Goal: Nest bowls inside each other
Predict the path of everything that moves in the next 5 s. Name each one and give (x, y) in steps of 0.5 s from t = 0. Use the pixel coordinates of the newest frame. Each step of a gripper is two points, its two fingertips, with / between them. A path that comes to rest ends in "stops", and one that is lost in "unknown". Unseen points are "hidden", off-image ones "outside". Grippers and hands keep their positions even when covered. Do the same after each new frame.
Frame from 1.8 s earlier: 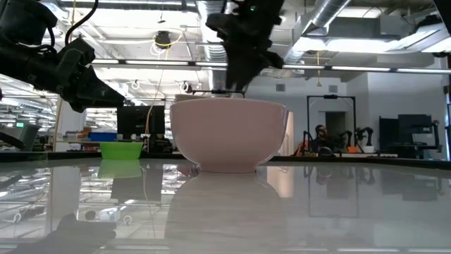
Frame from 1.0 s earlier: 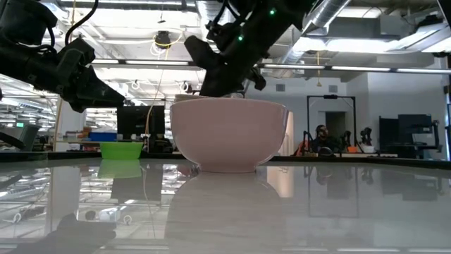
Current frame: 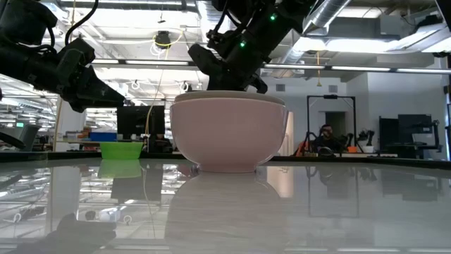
green plastic bowl: (121, 150) (121, 150) (121, 150) (121, 150) (121, 150) (121, 150) (121, 150) (121, 150) (123, 148) (129, 138) (136, 128)
robot's left gripper: (121, 104)/(122, 99) (121, 104)/(122, 99) (121, 104)/(122, 99) (121, 104)/(122, 99) (121, 104)/(122, 99) (122, 102)/(123, 98) (129, 79)/(133, 74) (139, 123)/(144, 122) (130, 141)/(137, 142) (127, 154)/(130, 155) (137, 137)/(137, 137)
robot's right gripper: (204, 104)/(209, 106) (186, 78)/(191, 81) (154, 100)/(163, 106) (147, 122)/(160, 136) (143, 89)/(154, 105) (199, 60)/(213, 68) (273, 49)/(286, 52) (286, 43)/(297, 57) (285, 54)/(296, 67) (284, 60)/(294, 73) (278, 79)/(283, 86)

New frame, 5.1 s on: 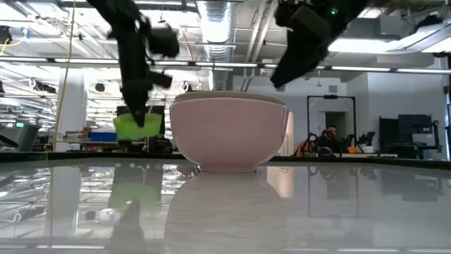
green plastic bowl: (137, 126) (158, 87) (168, 79) (168, 79) (176, 82) (197, 90) (207, 63) (216, 68) (224, 88) (227, 99) (229, 107)
robot's left gripper: (140, 127)/(140, 127) (150, 76)/(150, 76) (156, 89)/(156, 89) (153, 86)/(153, 86) (156, 85)/(156, 85) (151, 70)/(144, 74) (138, 4)/outside (128, 57)/(124, 52) (128, 63)/(125, 59) stops
robot's right gripper: (272, 79)/(276, 85) (238, 49)/(253, 65) (196, 61)/(214, 74) (185, 71)/(199, 80) (196, 78)/(196, 79) (213, 89)/(213, 89) (223, 57)/(223, 57) (235, 59)/(235, 59) (244, 93)/(244, 93) (246, 96)/(246, 96) (246, 98)/(249, 99)

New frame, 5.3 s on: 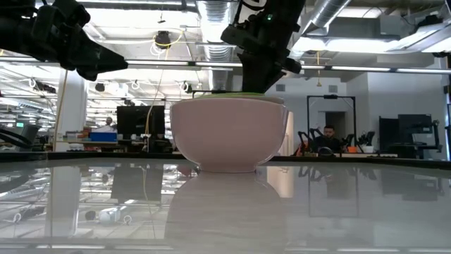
robot's left gripper: (127, 65)/(124, 61) (127, 66)/(124, 62) (127, 63)/(124, 59) (128, 62)/(125, 57) (128, 63)/(125, 58) (127, 64)/(125, 60) (129, 69)/(126, 64) (125, 83)/(121, 80) (119, 101)/(115, 98) (118, 104)/(113, 102) (118, 104)/(113, 102)
robot's right gripper: (244, 98)/(252, 100) (243, 64)/(254, 69) (282, 2)/(284, 13) (313, 23)/(312, 33) (327, 78)/(326, 82) (337, 95)/(336, 96) (344, 99)/(343, 99) (347, 107)/(347, 108) stops

